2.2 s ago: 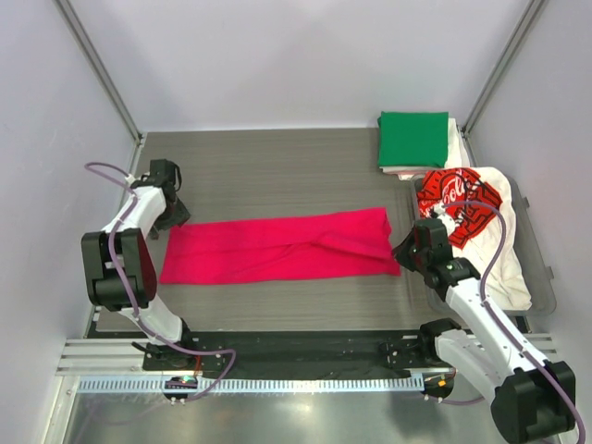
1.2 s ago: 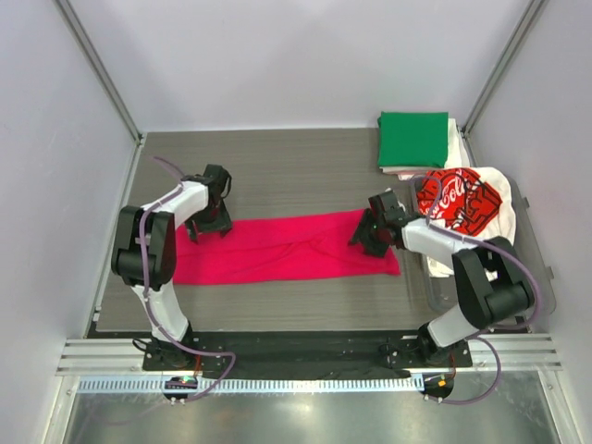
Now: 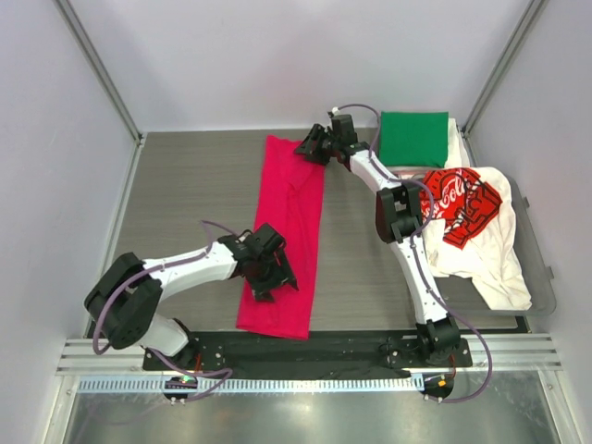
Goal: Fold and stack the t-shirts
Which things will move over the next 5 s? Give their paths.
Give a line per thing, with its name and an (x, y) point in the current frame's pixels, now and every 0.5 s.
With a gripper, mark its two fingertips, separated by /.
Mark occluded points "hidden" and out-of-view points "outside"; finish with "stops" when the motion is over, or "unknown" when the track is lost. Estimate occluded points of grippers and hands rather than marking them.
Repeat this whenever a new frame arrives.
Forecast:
crimson t-shirt: (286, 238) (286, 238) (286, 238) (286, 238) (286, 238) (288, 237) (290, 226) (291, 206) stops
robot's left gripper: (276, 299)/(297, 288) (250, 266)/(276, 257) (223, 294)/(248, 283) (227, 314)/(246, 303) (238, 319)/(249, 312) (249, 318)/(249, 318) (256, 278)/(256, 278) (254, 225)/(254, 225) (258, 207)/(258, 206) (261, 180)/(272, 174) (238, 214)/(250, 207)
robot's right gripper: (295, 154)/(305, 160) (301, 162)/(319, 170) (316, 301)/(334, 304) (294, 326)/(304, 327) (302, 326)/(303, 327) (311, 327)/(312, 327) (322, 281)/(323, 282) (325, 230)/(326, 230) (323, 217)/(324, 217) (312, 184)/(323, 188) (297, 225)/(312, 227)

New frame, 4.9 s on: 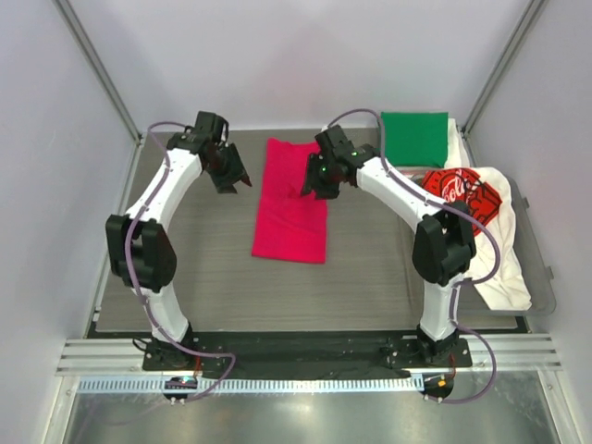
crimson t-shirt: (292, 203) (292, 203) (292, 203) (292, 203) (292, 203) (291, 222) (288, 227) (287, 225) (288, 221) (288, 215) (289, 215)
robot's left gripper: (239, 191)/(251, 184) (238, 260)/(254, 249) (246, 255)/(259, 247) (254, 259)/(261, 254) (258, 254)/(258, 254) (267, 271)/(267, 271) (251, 270)/(251, 270) (249, 225)/(249, 225) (254, 195)/(254, 195) (251, 172)/(261, 163) (231, 208)/(243, 199)
robot's right gripper: (302, 196)/(315, 198) (316, 260)/(336, 265) (320, 259)/(327, 261) (322, 258)/(324, 259) (323, 259)/(323, 259) (335, 271)/(335, 271) (334, 265)/(334, 265) (331, 218)/(331, 218) (327, 193)/(327, 193) (314, 163)/(336, 173) (313, 221)/(331, 226)

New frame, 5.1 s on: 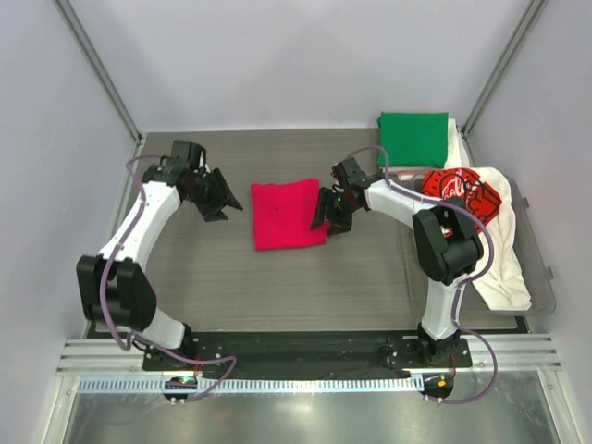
crimson t-shirt: (289, 215) (284, 218) (282, 219) (282, 219) (281, 221) (293, 219) (337, 197) (375, 164) (388, 139) (398, 134) (407, 129)
robot's left gripper: (229, 217)/(241, 208) (210, 246)/(224, 239) (208, 263)/(222, 256) (209, 259)/(222, 253) (208, 259)/(221, 253) (203, 251)/(216, 246) (196, 249)/(209, 243) (191, 248)/(203, 243) (187, 248)/(198, 242) stops
robot's right gripper: (313, 228)/(328, 232) (284, 255)/(310, 256) (318, 209)/(344, 216) (311, 193)/(329, 198) (314, 201)/(315, 201) (327, 192)/(328, 192) (357, 157)/(359, 157) (384, 125)/(385, 125) (401, 99)/(403, 98) (408, 94)/(409, 93) (426, 84)/(427, 84)

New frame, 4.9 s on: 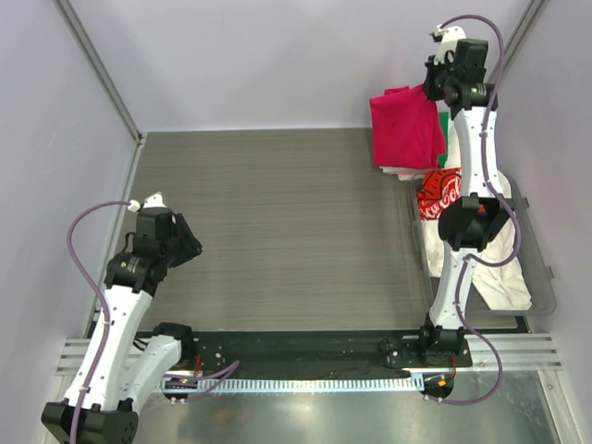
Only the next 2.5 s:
robot's right gripper: (424, 86)/(425, 86) (425, 87)/(426, 87) (434, 89)/(463, 88) (456, 53)/(487, 66) (412, 90)/(440, 104) (335, 245)/(364, 250)

